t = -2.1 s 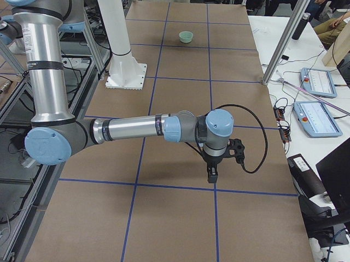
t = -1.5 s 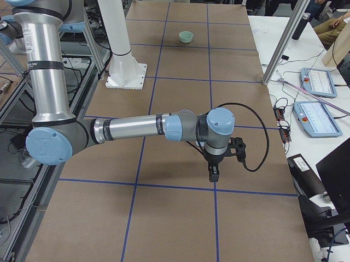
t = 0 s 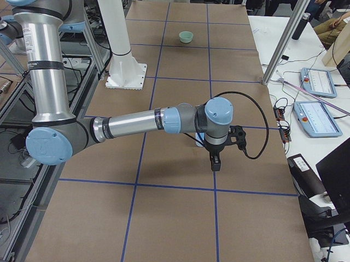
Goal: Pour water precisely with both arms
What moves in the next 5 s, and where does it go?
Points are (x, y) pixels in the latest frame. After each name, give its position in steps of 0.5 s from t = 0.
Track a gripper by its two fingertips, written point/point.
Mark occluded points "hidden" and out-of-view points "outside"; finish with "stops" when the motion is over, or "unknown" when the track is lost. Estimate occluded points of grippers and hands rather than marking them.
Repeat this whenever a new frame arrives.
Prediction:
pale green bowl: (186, 37) (186, 37) (186, 37) (186, 37) (186, 37) (187, 39) (192, 45) (196, 52) (199, 59) (198, 67) (197, 75)
robot's left gripper: outside/(200, 0) (199, 11)/(197, 15) (191, 24)/(190, 29) (188, 29)/(186, 34) (187, 31)/(185, 35) (186, 33)/(186, 34) (185, 35)/(185, 35) (194, 40)/(193, 40) (199, 55)/(199, 55) (198, 67)/(198, 67) (197, 68)/(197, 70)

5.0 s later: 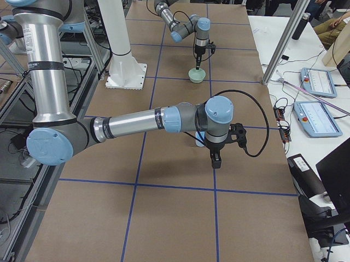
robot's left gripper: (197, 68)/(197, 69) (202, 55)/(201, 61) (203, 30)/(201, 36) (211, 9)/(208, 15) outside outside stops
robot's right gripper: (211, 146)/(214, 165) (212, 144)/(215, 163) (213, 126)/(214, 144) (211, 107)/(208, 122) (208, 99)/(204, 112) (207, 101)/(201, 112) (205, 103)/(197, 113) (204, 116)/(195, 124) (202, 128)/(193, 136) (202, 133)/(193, 141) (205, 139)/(195, 146)

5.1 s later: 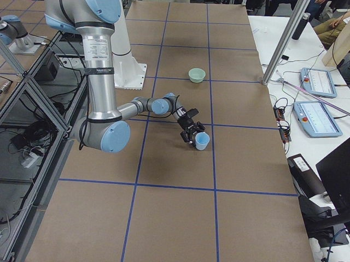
light blue cup: (202, 141) (205, 139) (208, 137) (210, 135) (212, 124) (214, 112) (207, 98) (200, 86) (197, 82) (194, 78) (193, 77)
robot's right gripper: (206, 140)/(196, 147) (209, 142)/(200, 148) (211, 143)/(204, 148) (216, 136)/(210, 141) (218, 123)/(216, 130) (215, 111)/(217, 118) (206, 97)/(210, 104) (198, 83)/(205, 88) (192, 78)/(200, 82) (191, 75)/(199, 79) (190, 74)/(198, 77)

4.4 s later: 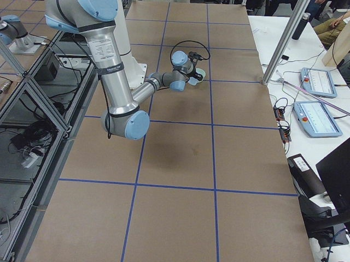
light blue cup: (195, 79) (193, 77) (192, 75) (192, 73) (192, 72) (192, 71) (192, 70) (192, 69) (194, 68) (196, 67) (205, 66)
robot's right gripper: (191, 76)/(200, 80) (190, 74)/(198, 77) (189, 73)/(197, 76) (188, 73)/(196, 76) (189, 71)/(197, 74) (189, 69)/(197, 72) (189, 68)/(197, 71) (189, 68)/(197, 71) (190, 67)/(198, 70) (194, 66)/(201, 69) (201, 62)/(208, 67)

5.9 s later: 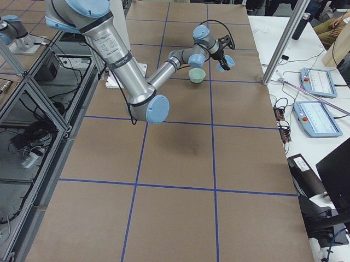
light blue cup: (225, 63) (226, 86) (227, 109) (229, 131) (222, 138) (216, 144) (213, 144) (212, 142) (210, 140) stops
robot's right gripper: (226, 63)/(229, 70) (237, 79)/(237, 87) (240, 105)/(237, 114) (234, 131)/(230, 139) (225, 143)/(220, 151) (221, 146)/(216, 153) (217, 143)/(212, 151) (216, 137)/(210, 148) (215, 132)/(208, 143) (212, 131)/(205, 143) (212, 119)/(208, 130)

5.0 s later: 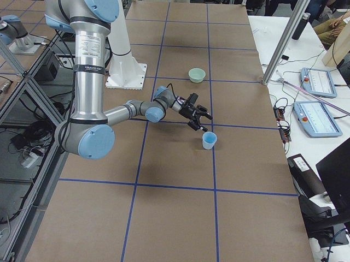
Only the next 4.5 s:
robot's left gripper: outside outside outside outside outside (209, 8)/(209, 13) (203, 30)/(204, 36) (193, 50)/(193, 57) (193, 61)/(194, 68) (194, 65)/(195, 71)
robot's right gripper: (212, 120)/(208, 131) (219, 114)/(216, 125) (225, 121)/(227, 134) (228, 145)/(235, 160) (217, 163)/(226, 182) (208, 177)/(216, 197) (207, 178)/(212, 199) (209, 177)/(213, 198) stops

